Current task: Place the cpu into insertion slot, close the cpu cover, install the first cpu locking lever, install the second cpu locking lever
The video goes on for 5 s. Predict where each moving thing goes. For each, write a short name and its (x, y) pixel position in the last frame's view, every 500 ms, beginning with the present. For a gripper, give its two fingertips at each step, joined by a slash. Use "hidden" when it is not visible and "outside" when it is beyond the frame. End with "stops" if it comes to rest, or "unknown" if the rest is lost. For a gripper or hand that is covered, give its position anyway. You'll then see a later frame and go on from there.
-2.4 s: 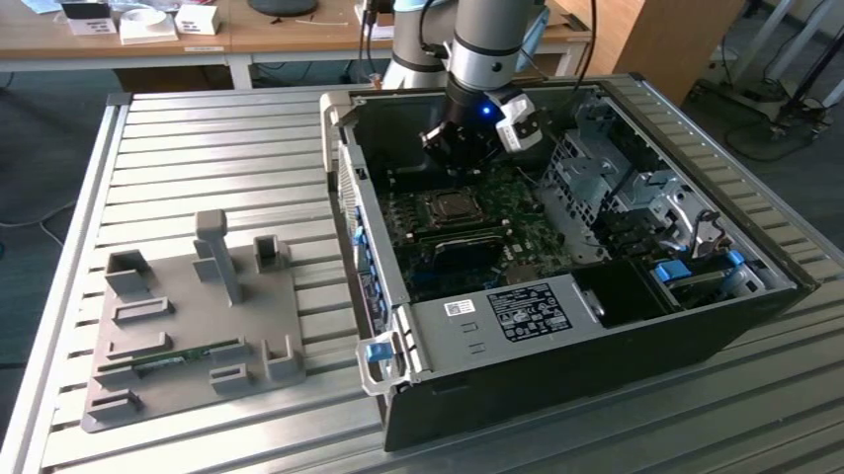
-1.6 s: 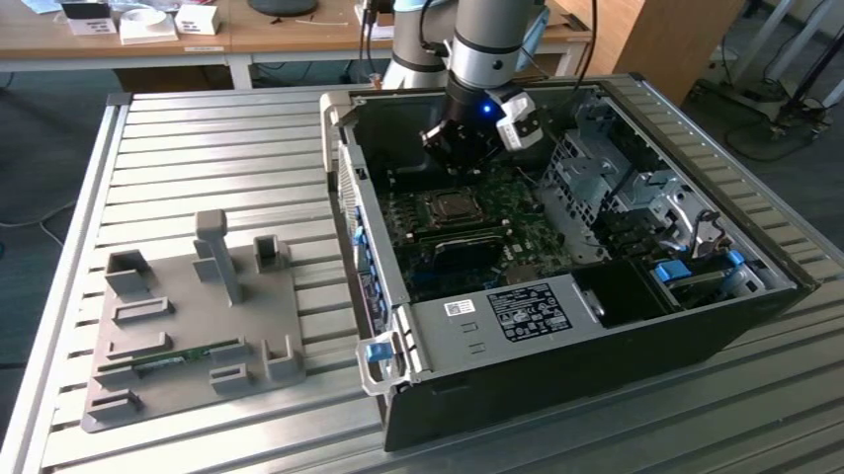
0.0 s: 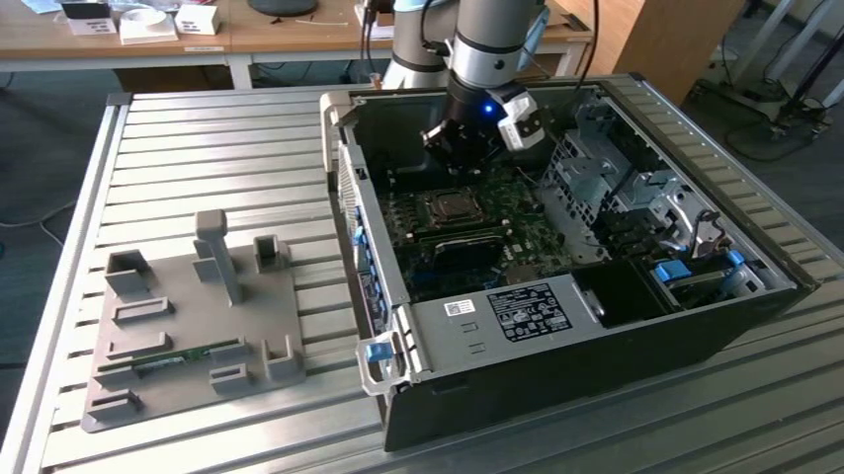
gripper: (458, 185)/(458, 185) (458, 184)/(458, 184) (459, 186)/(459, 186) (461, 189)/(460, 189) (463, 194)/(462, 194) (465, 198)/(465, 198) stops

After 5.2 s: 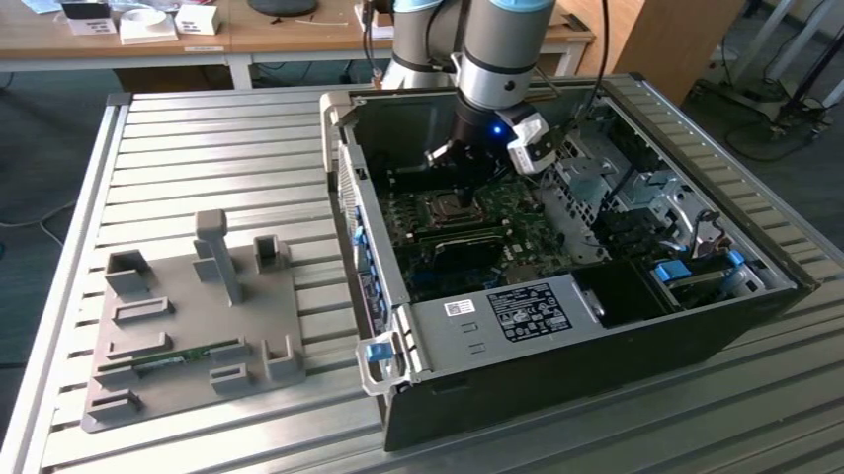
metal cpu locking lever: (473, 207) (472, 208) (469, 209) (467, 209) (466, 211) (465, 212) (463, 212) stops
gripper: (464, 204)/(463, 205) (462, 205)/(462, 205) (460, 206)/(459, 206) (455, 208)/(455, 208) (453, 209)/(453, 210) (452, 211)/(451, 211) (451, 211)/(450, 211) (447, 213)/(447, 213) stops

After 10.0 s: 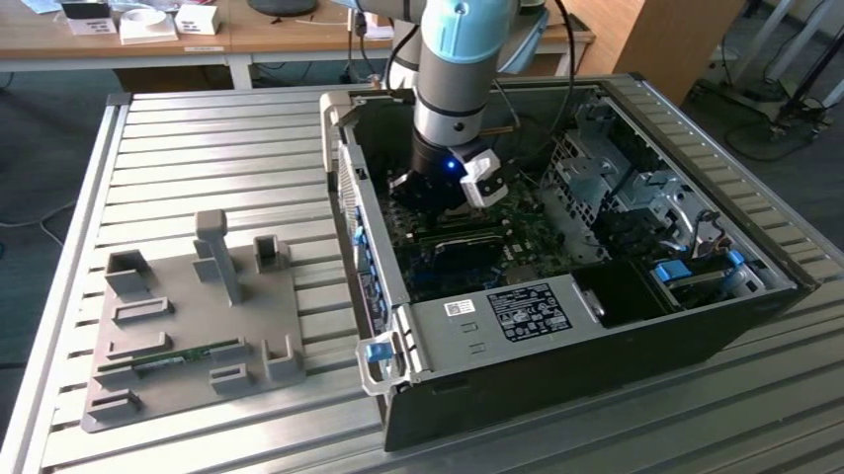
gripper: (430, 225)/(430, 225) (430, 225)/(430, 225) (430, 223)/(430, 223) (431, 218)/(431, 218) (432, 211)/(432, 211) (432, 210)/(432, 210) (437, 209)/(436, 209) (446, 208)/(446, 208) (454, 205)/(454, 205) stops

